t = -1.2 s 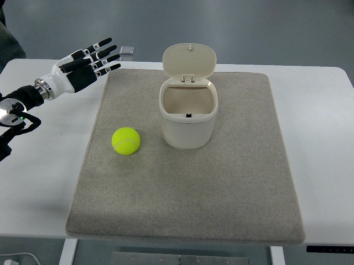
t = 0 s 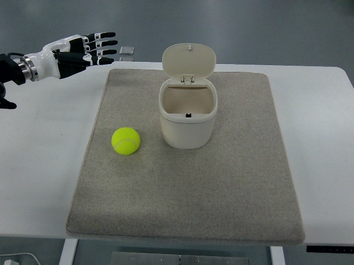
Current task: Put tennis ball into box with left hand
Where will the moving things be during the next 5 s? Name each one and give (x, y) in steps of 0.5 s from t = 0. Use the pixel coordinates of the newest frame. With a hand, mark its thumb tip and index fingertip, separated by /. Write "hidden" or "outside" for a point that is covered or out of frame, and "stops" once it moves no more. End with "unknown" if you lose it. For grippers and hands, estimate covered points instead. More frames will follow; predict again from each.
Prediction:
yellow tennis ball: (126, 141) (126, 141) (126, 141) (125, 141) (124, 141) (124, 118) (133, 81) (170, 92) (191, 101) (197, 110) (198, 111)
white and black robot hand: (113, 60)/(115, 34) (112, 97)/(129, 55) (108, 146)/(140, 106) (114, 155)/(143, 124) (118, 155)/(141, 134) (119, 133)/(140, 112) (127, 97)/(151, 76) (161, 105)/(189, 90) (172, 106)/(212, 81) (160, 113)/(201, 77) (139, 122)/(171, 76)

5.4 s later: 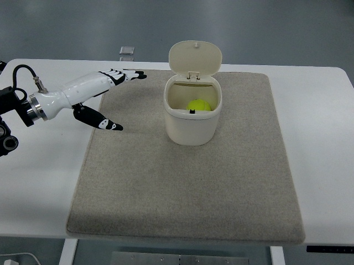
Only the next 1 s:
white and black robot hand: (122, 129)/(146, 76) (88, 58)/(89, 16) (85, 49)/(97, 36)

